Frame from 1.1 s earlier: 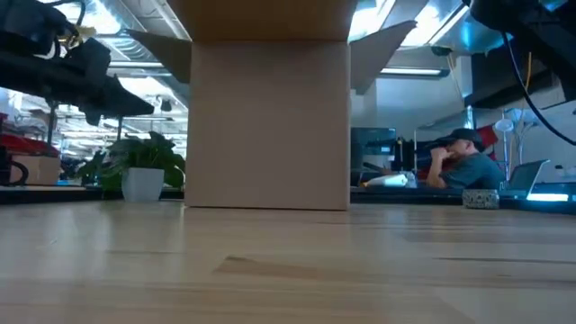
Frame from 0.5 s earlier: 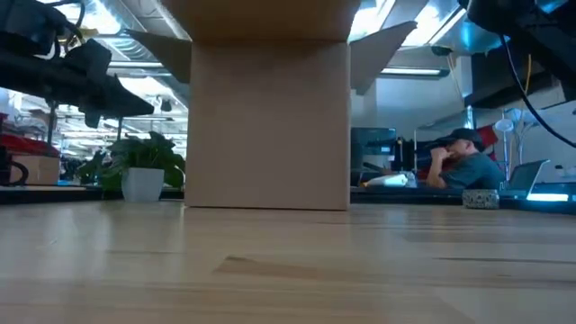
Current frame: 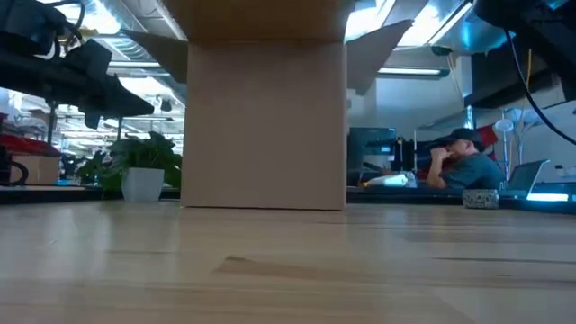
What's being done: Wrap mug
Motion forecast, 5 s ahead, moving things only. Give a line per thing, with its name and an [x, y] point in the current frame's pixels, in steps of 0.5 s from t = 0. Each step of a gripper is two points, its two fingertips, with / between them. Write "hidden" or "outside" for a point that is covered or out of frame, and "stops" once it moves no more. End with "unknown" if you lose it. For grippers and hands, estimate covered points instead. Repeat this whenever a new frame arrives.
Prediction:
right gripper: outside outside outside outside outside outside outside [454, 43]/[457, 48] [462, 60]/[464, 64] [463, 66]/[464, 70] [458, 72]/[460, 76]

